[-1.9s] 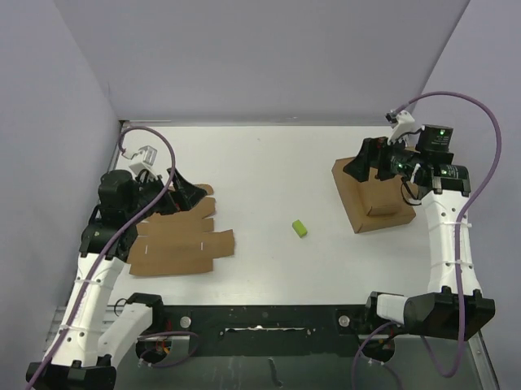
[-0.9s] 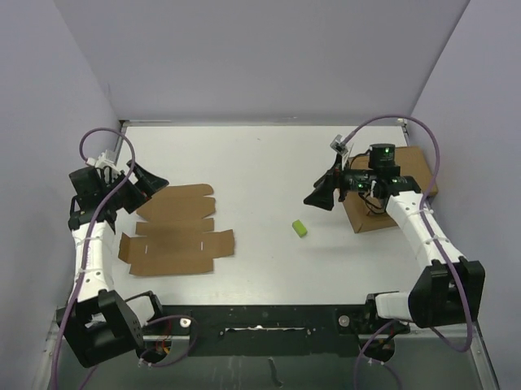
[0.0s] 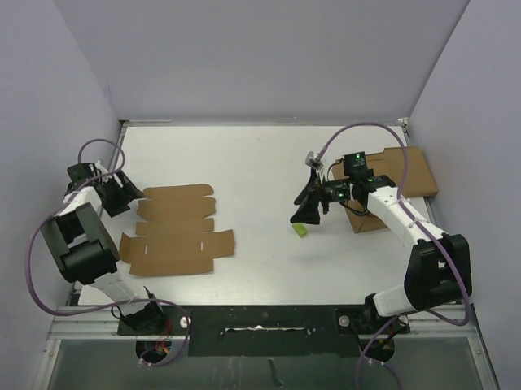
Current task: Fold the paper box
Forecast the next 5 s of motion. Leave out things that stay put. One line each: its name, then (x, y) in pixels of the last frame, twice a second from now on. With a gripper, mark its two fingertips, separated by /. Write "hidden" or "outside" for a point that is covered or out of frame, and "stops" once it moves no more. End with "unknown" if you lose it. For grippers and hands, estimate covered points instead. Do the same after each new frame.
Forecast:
brown cardboard box blank: (175, 232) (192, 232) (209, 232) (219, 224) (221, 222) (224, 224) (234, 227) (252, 226) (262, 217) (266, 219) (270, 222)
robot's left gripper: (129, 207)/(143, 196) (145, 205)/(150, 201) (172, 201)/(173, 200) (186, 196)/(187, 195) (175, 199)/(176, 199) (179, 201)/(180, 201) (191, 200)/(192, 200) (218, 195)/(220, 195) (222, 190)/(223, 190) (226, 193)/(227, 194) (231, 194)/(232, 194)
robot's right gripper: (291, 220)/(294, 202) (291, 220)/(295, 202) (292, 219)/(296, 202) (296, 216)/(305, 200) (295, 237)/(303, 217) (302, 230)/(313, 213) (310, 221)/(322, 207) (305, 211)/(314, 196) (301, 209)/(311, 198) (296, 210)/(305, 205) (303, 198)/(309, 195)

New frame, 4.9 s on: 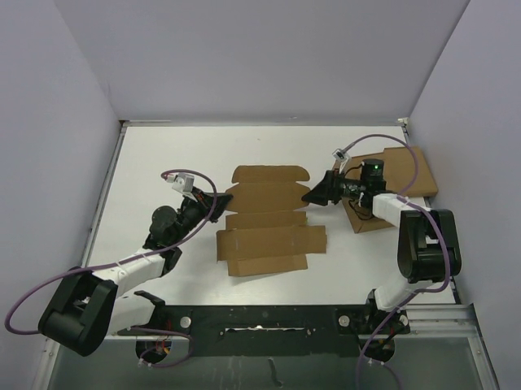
brown cardboard box blank: (269, 222) (271, 221) (273, 222) (274, 225) (273, 229) (273, 231) (274, 233) (270, 234) stops
robot's left gripper: (231, 194)/(232, 194) (234, 195)/(234, 195) (219, 192)/(231, 197) (213, 163)/(230, 170) (242, 168)/(253, 179) (251, 186)/(254, 192) (250, 197)/(251, 198) (236, 203)/(236, 204) stops
robot's right gripper: (302, 198)/(309, 195) (304, 194)/(305, 193) (306, 195)/(307, 195) (306, 198)/(306, 197) (303, 201)/(303, 200) (303, 202)/(303, 201) (302, 202)/(303, 201) (304, 203)/(305, 195) (313, 195)/(314, 193) (303, 205)/(303, 203) (296, 214)/(296, 211)

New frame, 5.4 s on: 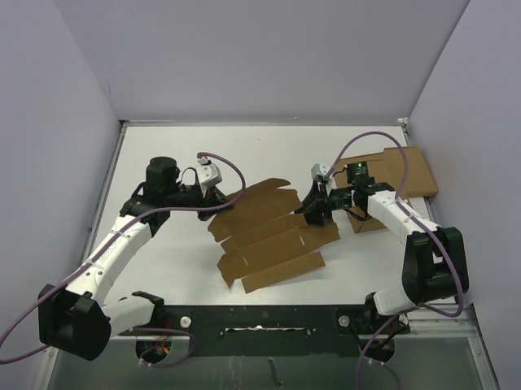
brown cardboard box blank: (269, 235) (270, 231) (270, 228) (271, 228) (272, 228) (274, 228) (276, 229) (276, 229) (275, 227) (270, 225) (262, 211)
robot's left gripper: (233, 204)/(234, 205) (233, 203)/(233, 204) (235, 205)/(235, 207) (236, 207)/(236, 208) (237, 208)/(237, 210) (239, 209)/(239, 210) (240, 209)/(240, 210) (239, 207)/(240, 208) (238, 204)/(239, 205) (235, 200)/(236, 202) (226, 191)/(227, 193)
robot's right gripper: (295, 220)/(294, 212) (297, 219)/(296, 209) (294, 214)/(294, 209) (294, 211)/(294, 208) (294, 214)/(294, 206) (293, 215)/(293, 208) (292, 215)/(292, 213) (293, 215)/(293, 213) (294, 217)/(293, 210) (304, 213)/(305, 200) (318, 198)/(320, 191)

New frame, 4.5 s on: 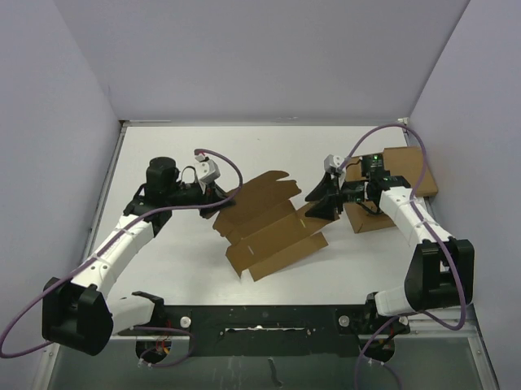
brown cardboard box blank: (269, 224) (261, 210) (261, 206) (259, 204) (258, 204) (258, 204) (258, 202) (256, 199) (250, 191) (248, 193) (254, 190)
robot's left gripper: (235, 200)/(235, 201) (226, 191)/(226, 192) (223, 188)/(224, 190) (222, 187)/(223, 188) (221, 188)/(222, 189) (222, 188)/(223, 189) (222, 187)/(223, 188) (221, 186)/(222, 187) (218, 183)/(219, 184) (218, 191)/(219, 191) (216, 189)/(217, 189)
robot's right gripper: (305, 213)/(306, 199) (318, 198)/(321, 191) (318, 200)/(319, 199) (310, 208)/(311, 206) (302, 216)/(305, 210) (297, 218)/(300, 213) (294, 215)/(295, 215) (302, 211)/(305, 206) (311, 203)/(317, 192) (300, 208)/(306, 202) (303, 200)/(307, 191)

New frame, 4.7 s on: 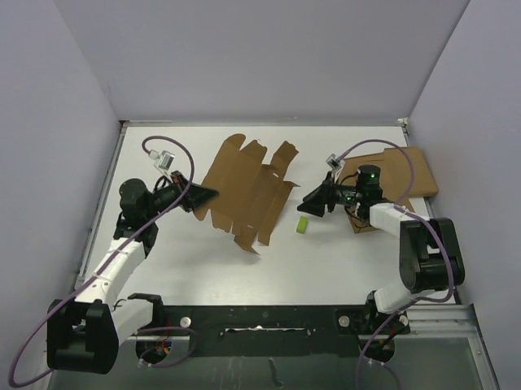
brown cardboard box blank: (247, 191) (260, 190) (273, 189) (276, 187) (278, 187) (278, 187) (277, 188) (279, 189) (281, 194) (282, 196) (271, 190)
robot's left gripper: (217, 190)/(218, 190) (224, 189)/(225, 189) (249, 193)/(249, 193) (260, 195)/(261, 195) (267, 195)/(267, 195) (263, 197)/(264, 197) (262, 202)/(264, 202) (266, 203)/(266, 203) (265, 205)/(266, 206) (267, 210)/(268, 210) (260, 204)/(260, 204)
robot's right gripper: (298, 207)/(303, 198) (292, 201)/(295, 191) (284, 197)/(289, 192) (283, 195)/(289, 191) (284, 195)/(288, 191) (286, 194)/(287, 192) (287, 197)/(287, 197) (289, 197)/(289, 197) (296, 192)/(298, 191) (300, 189)/(301, 189) (299, 189)/(301, 188)

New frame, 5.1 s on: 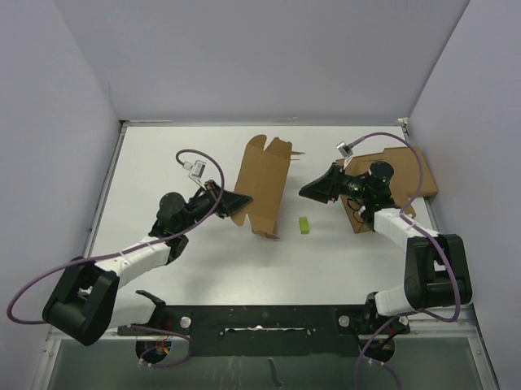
brown cardboard box blank: (265, 186) (243, 185) (225, 186) (224, 197) (224, 207) (225, 214) (227, 219) (231, 219) (240, 218) (246, 213) (250, 206)
robot's left gripper: (251, 196)/(251, 196) (220, 165)/(221, 165) (205, 189)/(205, 189) (188, 199)/(189, 199) (188, 203)/(189, 202) (180, 213)/(181, 213) (184, 219)/(185, 218) (195, 214)/(196, 214) (217, 212)/(218, 212) (236, 213)/(237, 213) (227, 198)/(228, 199)
robot's right gripper: (299, 192)/(301, 189) (302, 194)/(305, 184) (299, 200)/(304, 192) (293, 207)/(299, 200) (278, 219)/(286, 215) (274, 217)/(286, 214) (270, 222)/(279, 221) (270, 220)/(275, 220) (269, 221)/(273, 221) (269, 221)/(273, 220) (277, 212)/(283, 207)

